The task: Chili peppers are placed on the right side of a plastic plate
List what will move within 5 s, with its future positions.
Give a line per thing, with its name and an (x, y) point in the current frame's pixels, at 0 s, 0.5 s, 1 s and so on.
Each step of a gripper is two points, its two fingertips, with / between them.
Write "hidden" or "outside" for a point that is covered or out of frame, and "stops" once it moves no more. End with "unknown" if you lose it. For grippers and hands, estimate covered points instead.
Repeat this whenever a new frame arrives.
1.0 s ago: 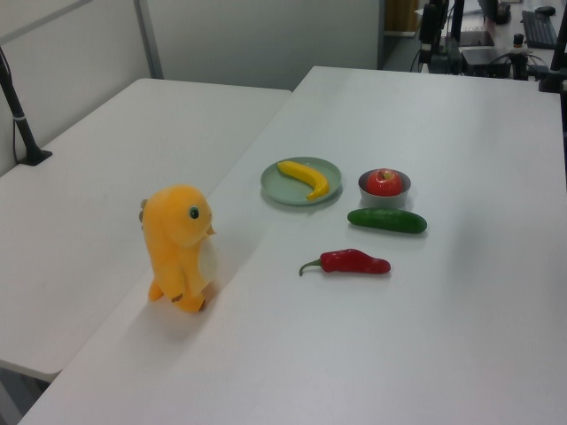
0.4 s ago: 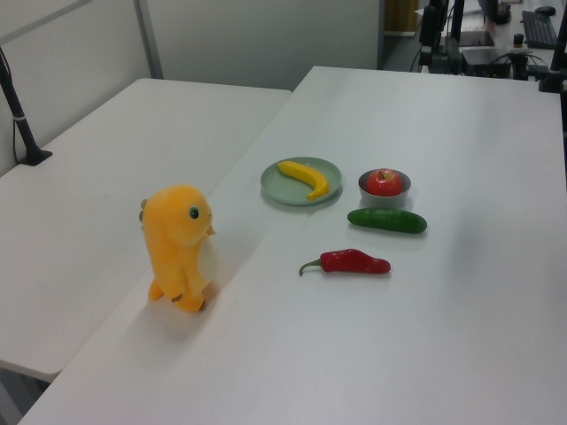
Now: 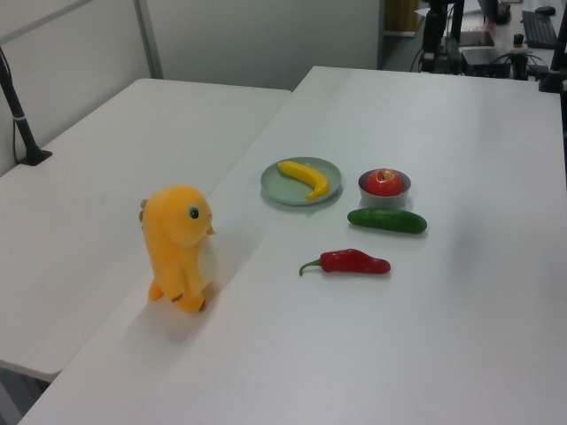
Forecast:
red chili pepper: (350, 262) (350, 262) (350, 262) (350, 262) (350, 262) (350, 262) (350, 262) (350, 262) (350, 262) (349, 259) (342, 232)
gripper: (432, 58)/(427, 71) (428, 85)/(430, 100) (423, 108)/(427, 126) (403, 132)/(404, 151) (380, 179)/(378, 200) (364, 208)/(359, 232) (362, 233)/(359, 259) (361, 241)/(356, 268) (360, 248)/(356, 269) (359, 256)/(357, 266) (353, 236)/(351, 246)

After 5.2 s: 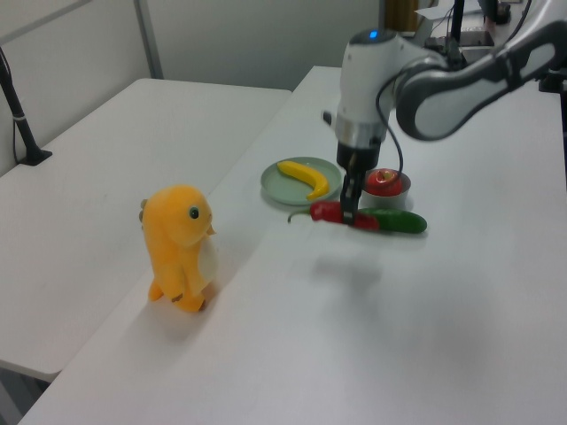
red chili pepper: (338, 215) (342, 156) (343, 119) (338, 116) (331, 127) (325, 142) (323, 146) stops
gripper: (350, 213)/(347, 222) (352, 152)/(349, 158) (357, 118)/(353, 124) (351, 117)/(347, 122) (340, 130)/(335, 135) (336, 147)/(331, 152) (336, 148)/(328, 156) (337, 138)/(323, 153) (342, 90)/(327, 103) (406, 31)/(387, 37) (454, 14)/(432, 18)

